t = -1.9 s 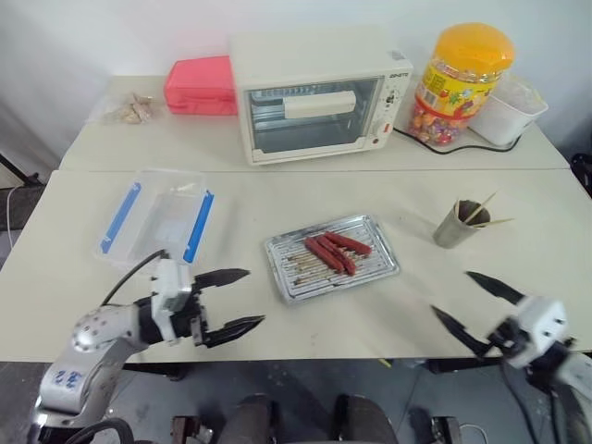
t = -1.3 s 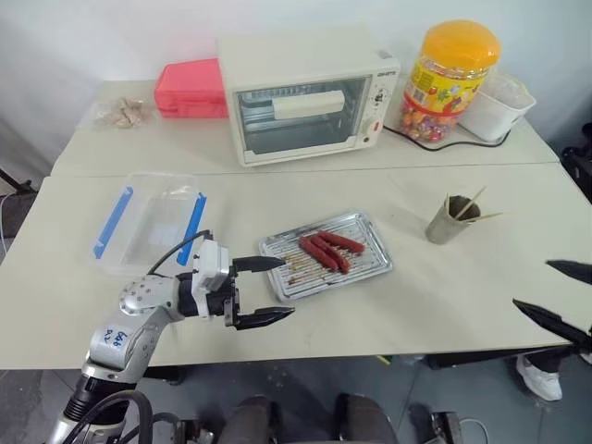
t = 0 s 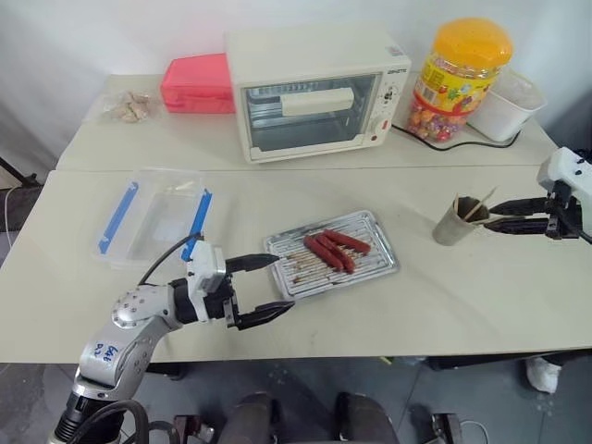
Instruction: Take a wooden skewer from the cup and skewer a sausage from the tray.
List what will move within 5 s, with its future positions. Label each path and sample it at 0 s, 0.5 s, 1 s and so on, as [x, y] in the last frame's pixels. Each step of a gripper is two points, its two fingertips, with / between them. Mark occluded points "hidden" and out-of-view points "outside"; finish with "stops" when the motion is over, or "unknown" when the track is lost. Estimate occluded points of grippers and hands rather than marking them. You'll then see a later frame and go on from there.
wooden skewer: [477, 223] [477, 223] [477, 221] [479, 215] [501, 188] [450, 212] [342, 254] [319, 264] [319, 264] [318, 265] [241, 242]
left gripper: [280, 257]/[295, 302] [276, 255]/[293, 300] [276, 256]/[293, 300] [277, 254]/[295, 298] [286, 253]/[302, 296] [289, 253]/[303, 295] [290, 252]/[302, 293] [295, 255]/[303, 286] [299, 260]/[303, 278] [302, 265]/[303, 270] [227, 248]/[231, 251]
right gripper: [488, 211]/[483, 225] [488, 210]/[482, 223] [485, 211]/[484, 217] [488, 204]/[487, 209] [525, 172]/[525, 177] [478, 195]/[479, 200] [372, 238]/[373, 242] [347, 246]/[349, 253] [343, 245]/[347, 256] [339, 244]/[344, 258] [413, 245]/[399, 277]

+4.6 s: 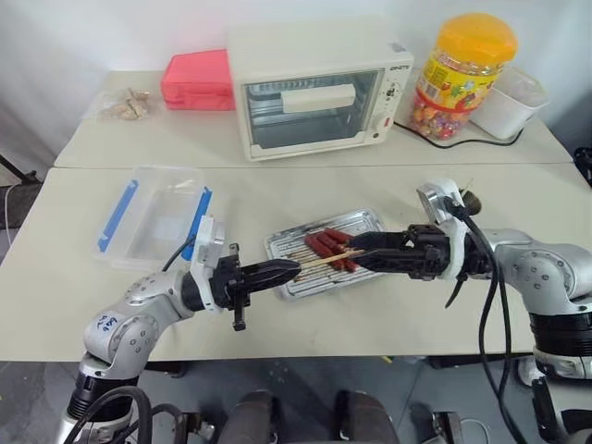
wooden skewer: [317, 264] [222, 237] [216, 241] [226, 243] [231, 244] [240, 249] [277, 284] [293, 285] stops
red sausage: [348, 240] [348, 240] [342, 240] [341, 239] [340, 238] [344, 240] [368, 263] [362, 271] [365, 270] [363, 271] [361, 271]
left gripper: [301, 265]/[302, 269] [209, 243]/[213, 247] [204, 247]/[207, 251] [214, 249]/[218, 253] [221, 249]/[225, 253] [228, 254]/[232, 258] [261, 286]/[262, 291] [276, 284]/[278, 290] stops
right gripper: [347, 242]/[351, 260] [429, 246]/[411, 281] [376, 214]/[362, 252] [357, 222]/[347, 250] [342, 228]/[334, 247] [345, 236]/[343, 246] [373, 257]/[374, 267] [364, 265]/[365, 277] stops

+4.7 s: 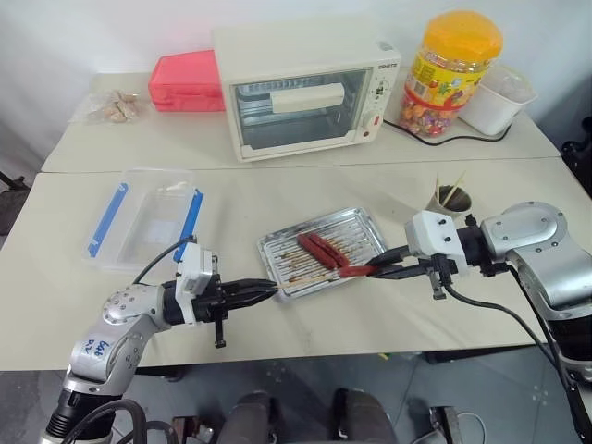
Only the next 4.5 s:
wooden skewer: [295, 284] [297, 284] [303, 283] [313, 280] [324, 277] [242, 250] [138, 222] [129, 218] [148, 235] [149, 237]
red sausage: [364, 271] [359, 272] [357, 272] [358, 272] [359, 272] [272, 235] [158, 195] [147, 193] [169, 211] [166, 210]
left gripper: [277, 283]/[278, 290] [279, 283]/[281, 290] [285, 282]/[287, 288] [296, 278]/[298, 285] [306, 275]/[308, 281] [228, 255]/[231, 260] [127, 234]/[131, 238] [113, 222]/[122, 225] [149, 233]/[168, 252] [184, 249]/[210, 292]
right gripper: [364, 265]/[366, 276] [360, 266]/[362, 277] [357, 265]/[359, 278] [355, 262]/[357, 279] [352, 259]/[355, 279] [355, 246]/[354, 288] [363, 228]/[355, 282] [366, 221]/[356, 278] [374, 233]/[366, 289] [385, 250]/[378, 304]

